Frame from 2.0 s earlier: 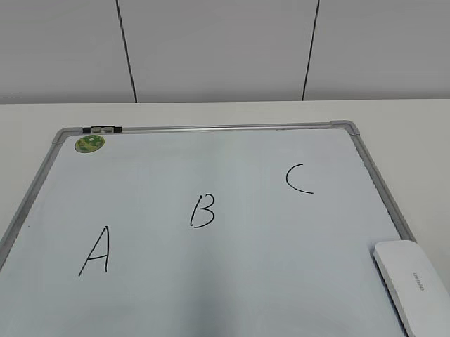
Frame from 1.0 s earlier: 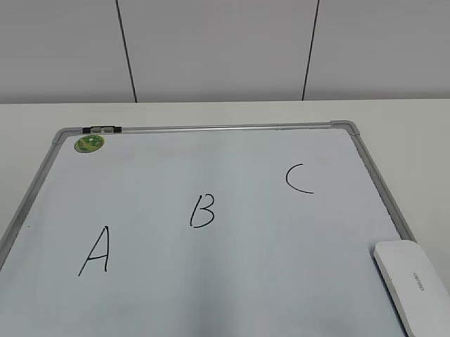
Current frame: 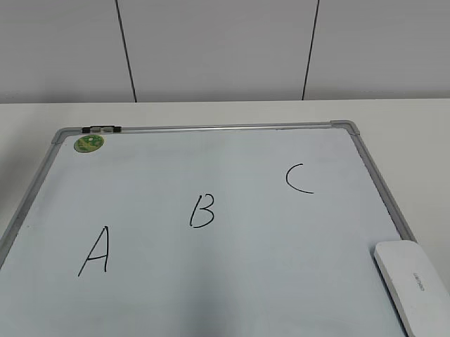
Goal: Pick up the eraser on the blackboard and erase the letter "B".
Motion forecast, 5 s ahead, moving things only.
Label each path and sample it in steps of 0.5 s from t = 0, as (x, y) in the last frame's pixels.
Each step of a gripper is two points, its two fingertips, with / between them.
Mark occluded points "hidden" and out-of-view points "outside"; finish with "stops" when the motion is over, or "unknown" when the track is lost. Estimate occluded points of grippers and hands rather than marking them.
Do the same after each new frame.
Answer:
robot's left gripper: outside outside/(12, 164) outside/(24, 172) (9, 191)/(31, 192) (19, 211)/(38, 211) (24, 213)/(43, 213) (24, 212)/(44, 211) (16, 212)/(35, 211) (19, 212)/(32, 211) (22, 213)/(33, 213) (30, 213)/(31, 213)

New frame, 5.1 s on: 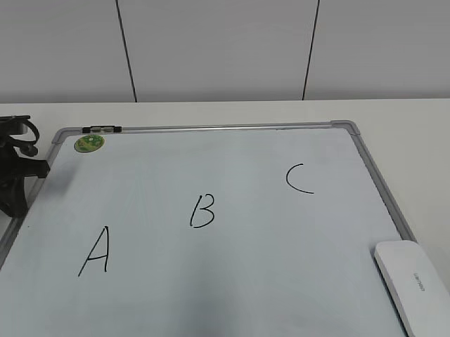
white rectangular eraser: (417, 293) (417, 293) (417, 293) (417, 293) (417, 293) (417, 293) (417, 293) (417, 293) (417, 293) (412, 286) (366, 225)
robot's right gripper: outside outside outside (446, 306)/outside (428, 293)/outside (406, 297)/outside (393, 301)/(446, 296) (387, 291)/(440, 285) (390, 296)/(431, 292) (391, 293)/(432, 288) (339, 226)/(376, 219)

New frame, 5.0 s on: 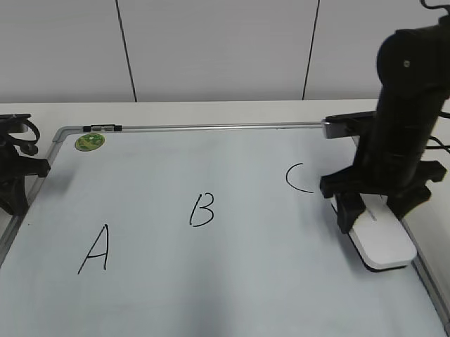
white rectangular eraser: (373, 227) (296, 196) (276, 201) (255, 207) (237, 212) (218, 217) (211, 219) (221, 211) (235, 201) (224, 208) (204, 221)
robot's right gripper: (344, 229)/(381, 223) (273, 200)/(304, 190) (233, 208)/(262, 197) (227, 211)/(255, 200) (220, 215)/(249, 204) (196, 219)/(225, 206) (190, 221)/(219, 206) (201, 213)/(229, 199) (221, 199)/(249, 188) (205, 208)/(233, 195) (176, 228)/(206, 211)

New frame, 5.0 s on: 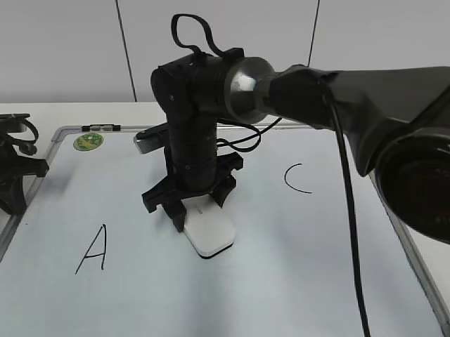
white rectangular eraser: (203, 222) (218, 211) (232, 201) (292, 181) (371, 167) (394, 208) (389, 209) (380, 203) (372, 202) stops
robot's right gripper: (178, 227)/(208, 210) (180, 226)/(209, 209) (205, 208)/(233, 195) (259, 150)/(289, 140) (351, 174)/(388, 166) (368, 210)/(406, 208) (366, 213)/(403, 212) (355, 201)/(390, 200) (349, 198)/(382, 197) (348, 205)/(386, 203) (357, 181)/(396, 176)

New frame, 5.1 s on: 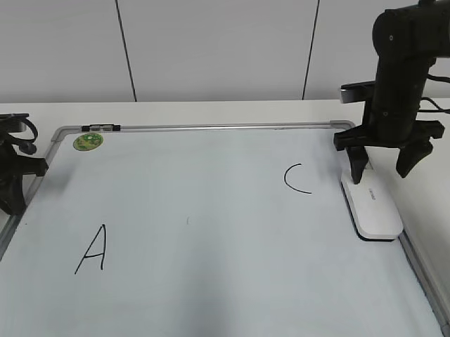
robot's left gripper: (29, 210)/(30, 210) outside/(30, 182) outside outside outside stops
robot's right gripper: (358, 181)/(397, 176) (364, 156)/(405, 150) (368, 157)/(415, 152) (385, 229)/(435, 216) outside (221, 113)/outside outside stops

